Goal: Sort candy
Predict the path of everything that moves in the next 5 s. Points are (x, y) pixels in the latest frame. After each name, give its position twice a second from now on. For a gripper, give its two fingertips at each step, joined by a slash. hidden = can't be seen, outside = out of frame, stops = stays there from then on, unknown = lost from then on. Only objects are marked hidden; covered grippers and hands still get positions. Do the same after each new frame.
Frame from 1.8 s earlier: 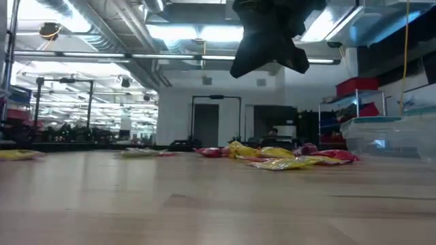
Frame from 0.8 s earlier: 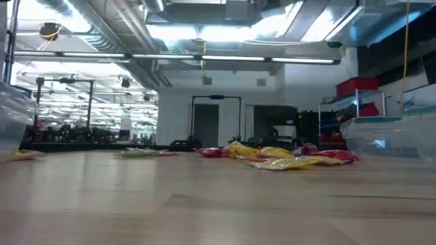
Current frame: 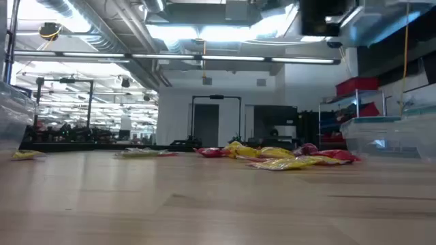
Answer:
yellow candy packet: (20, 155) (20, 155) (20, 155) (55, 155) (91, 154) (131, 153) (172, 151) (180, 151) stops
yellow candy packet: (138, 154) (138, 154) (138, 154) (138, 154) (145, 153) (162, 151) (179, 148) (183, 148) (175, 148) (166, 148) (165, 148)
yellow candy packet: (283, 163) (283, 163) (283, 163) (283, 163) (283, 163) (283, 163) (283, 163) (257, 159) (229, 156) (221, 154) (221, 154)
yellow candy packet: (241, 150) (241, 150) (241, 150) (241, 150) (241, 150) (241, 150) (241, 150) (240, 149) (234, 147) (226, 146) (224, 146)
red candy packet: (211, 152) (211, 152) (211, 152) (211, 152) (211, 152) (211, 152) (211, 152) (211, 152) (204, 151) (198, 150) (198, 150)
left gripper: outside (78, 86)/(82, 83) (29, 142)/(33, 136) (58, 148)/(69, 145) (90, 147)/(105, 143) (125, 135)/(138, 125) (159, 124)/(172, 108) (149, 130)/(161, 113) (136, 136)/(148, 121) stops
right gripper: (304, 35)/(335, 35) (287, 46)/(319, 38) (284, 54)/(281, 24) (279, 60)/(277, 33) (280, 75)/(279, 53) (289, 104)/(292, 91) (298, 132)/(304, 129) (274, 149)/(283, 151) (243, 139)/(253, 142) (272, 56)/(283, 60) outside

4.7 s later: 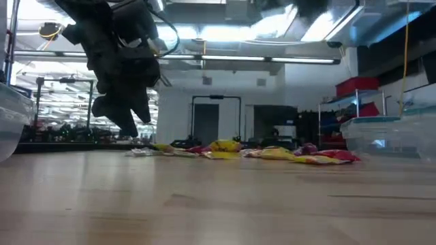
empty clear container with teal lid: (424, 135) (424, 135) (367, 132) (218, 125) (205, 124) (198, 123) (204, 123) (209, 124) (204, 125) (199, 127) (206, 126)
left gripper: (136, 137)/(149, 123) (140, 135)/(148, 124) (139, 116)/(147, 97) (151, 94)/(163, 74) (195, 59)/(201, 21) (183, 61)/(221, 37) (178, 71)/(224, 55) (179, 82)/(219, 71) (182, 87)/(215, 80) (184, 91)/(210, 90) (194, 90)/(217, 91)
right gripper: (300, 14)/(311, 19) outside (388, 105)/(409, 103) (316, 83)/(336, 84) (356, 96)/(365, 103) (332, 65)/(342, 85) (319, 96)/(327, 107) (312, 132)/(321, 134) (305, 129)/(319, 140) (298, 126)/(317, 145) (311, 122)/(328, 143)

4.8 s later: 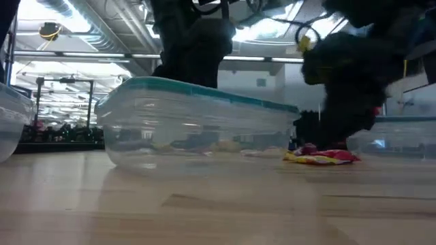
empty clear container with teal lid: (196, 127) (221, 125) (225, 125) (227, 125) (228, 124) (224, 124) (207, 126) stops
left gripper: (185, 94)/(208, 95) (208, 85)/(230, 85) (212, 83)/(237, 83) (221, 84)/(249, 84) (231, 80)/(261, 78) (240, 75)/(271, 68) (215, 78)/(241, 65) (175, 87)/(202, 86) (178, 85)/(208, 85) (185, 82)/(215, 82) (192, 80)/(221, 79)
right gripper: (294, 124)/(316, 148) (337, 120)/(345, 136) (328, 140)/(330, 120) (324, 136)/(326, 119) (344, 113)/(338, 101) (361, 96)/(352, 89) (341, 100)/(340, 96) (311, 115)/(307, 111) (319, 131)/(324, 132) (343, 110)/(348, 108) (367, 89)/(372, 83)

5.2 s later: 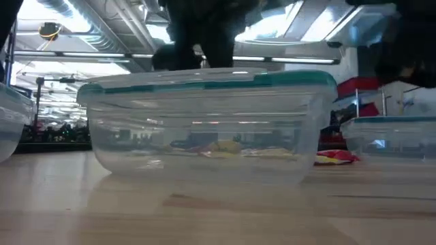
empty clear container with teal lid: (207, 126) (207, 126) (214, 125) (225, 125) (232, 125) (234, 124) (234, 123) (233, 123) (223, 123) (223, 124) (235, 124)
left gripper: (194, 79)/(223, 78) (187, 83)/(217, 83) (199, 84)/(228, 84) (223, 83)/(251, 82) (223, 86)/(249, 86) (228, 85)/(252, 85) (231, 78)/(258, 75) (220, 72)/(250, 67) (182, 83)/(204, 81) (194, 81)/(216, 80) (195, 81)/(218, 81)
right gripper: (376, 80)/(381, 73) (317, 133)/(327, 140) (320, 133)/(327, 128) (379, 106)/(373, 136) (329, 142)/(334, 133) (337, 108)/(333, 95) (338, 97)/(336, 86) (333, 110)/(339, 104) (316, 136)/(325, 137) (340, 122)/(349, 132) (326, 115)/(336, 119)

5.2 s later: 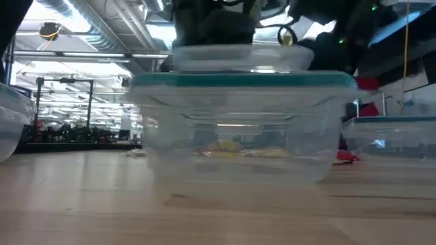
empty clear container with teal lid: (241, 124) (221, 124) (231, 122) (229, 122) (231, 119) (235, 120) (235, 120) (232, 117) (231, 117) (224, 124) (220, 122)
left gripper: (194, 82)/(218, 82) (206, 81)/(228, 79) (222, 79)/(245, 77) (224, 78)/(248, 76) (228, 76)/(252, 74) (240, 69)/(269, 66) (226, 67)/(256, 63) (200, 73)/(224, 71) (217, 72)/(243, 71) (214, 79)/(241, 78) (212, 80)/(236, 78)
right gripper: (317, 112)/(327, 112) (357, 107)/(366, 114) (347, 122)/(355, 121) (339, 129)/(348, 100) (351, 107)/(356, 73) (356, 82)/(349, 69) (339, 102)/(340, 93) (353, 113)/(365, 123) (371, 110)/(390, 120) (358, 139)/(385, 133) (336, 134)/(364, 124)

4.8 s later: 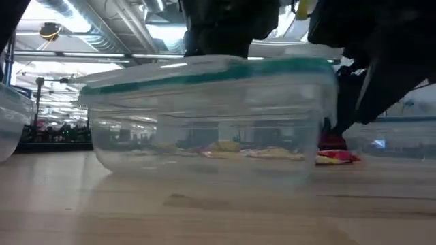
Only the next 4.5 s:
empty clear container with teal lid: (213, 122) (230, 122) (249, 120) (260, 117) (251, 118) (244, 118) (241, 117) (240, 115) (258, 116) (267, 115)
left gripper: (208, 80)/(232, 79) (219, 79)/(242, 77) (230, 76)/(253, 74) (235, 72)/(259, 71) (217, 43)/(248, 48) (175, 42)/(205, 47) (127, 71)/(144, 71) (94, 97)/(101, 92) (125, 102)/(138, 97) (143, 68)/(155, 62)
right gripper: (331, 135)/(362, 123) (344, 132)/(365, 125) (368, 119)/(372, 88) outside (368, 95)/(344, 58) (364, 101)/(340, 59) (359, 110)/(333, 60) (354, 114)/(327, 59) (364, 111)/(335, 54) (377, 94)/(345, 48)

